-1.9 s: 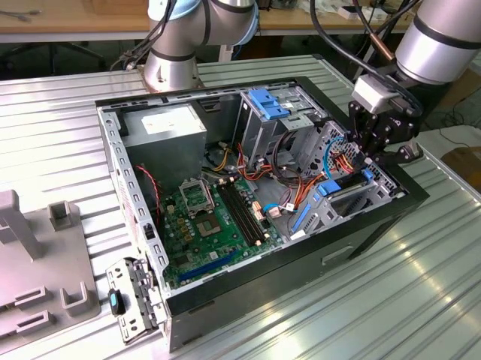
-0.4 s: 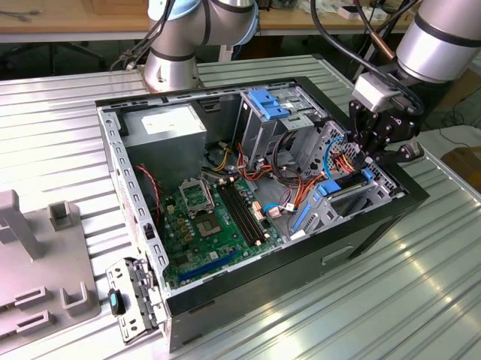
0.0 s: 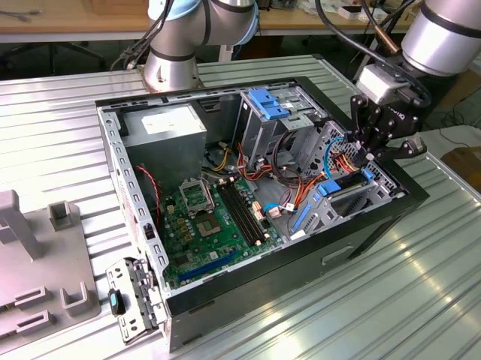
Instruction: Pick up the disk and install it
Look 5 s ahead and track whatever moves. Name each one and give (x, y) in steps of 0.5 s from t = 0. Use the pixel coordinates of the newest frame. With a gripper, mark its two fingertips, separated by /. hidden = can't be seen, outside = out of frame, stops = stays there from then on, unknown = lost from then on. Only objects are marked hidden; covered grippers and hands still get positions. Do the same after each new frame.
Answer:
gripper: (362, 161)/(362, 161) (368, 148)/(368, 148) (359, 135)/(359, 135) (355, 130)/(356, 130) (356, 130)/(357, 130) (357, 130)/(357, 130) (356, 129)/(357, 129) (356, 129)/(356, 129) (353, 129)/(357, 132) (346, 128)/(358, 138) (344, 130)/(355, 139)

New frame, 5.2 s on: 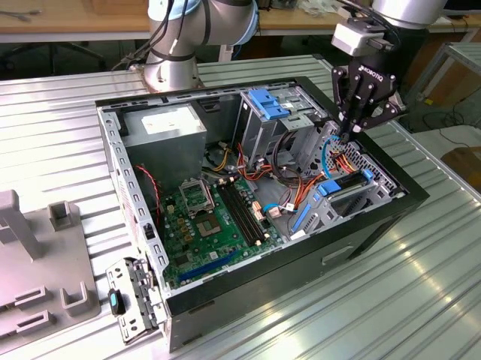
blue SATA data cable: (329, 153) (329, 153) (328, 153) (328, 153) (328, 153) (329, 154) (330, 156) (332, 159) (333, 161) stops
gripper: (345, 133)/(352, 138) (346, 137)/(349, 139) (346, 137)/(349, 140) (346, 137)/(349, 140) (346, 138)/(349, 140) (349, 141)/(352, 143) (350, 143)/(353, 146) (356, 149)/(359, 152) (362, 159)/(365, 162) (357, 167)/(360, 170) (354, 166)/(357, 169)

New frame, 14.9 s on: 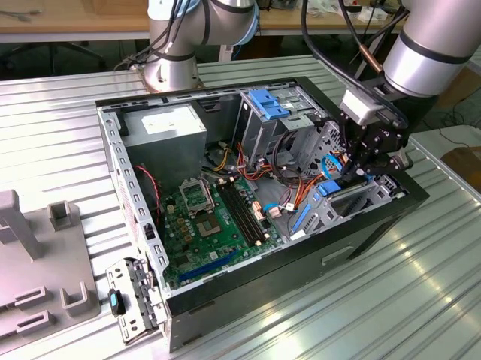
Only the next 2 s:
gripper: (350, 174)/(353, 177) (350, 170)/(355, 177) (354, 165)/(359, 171) (355, 166)/(358, 170) (356, 168)/(357, 168)

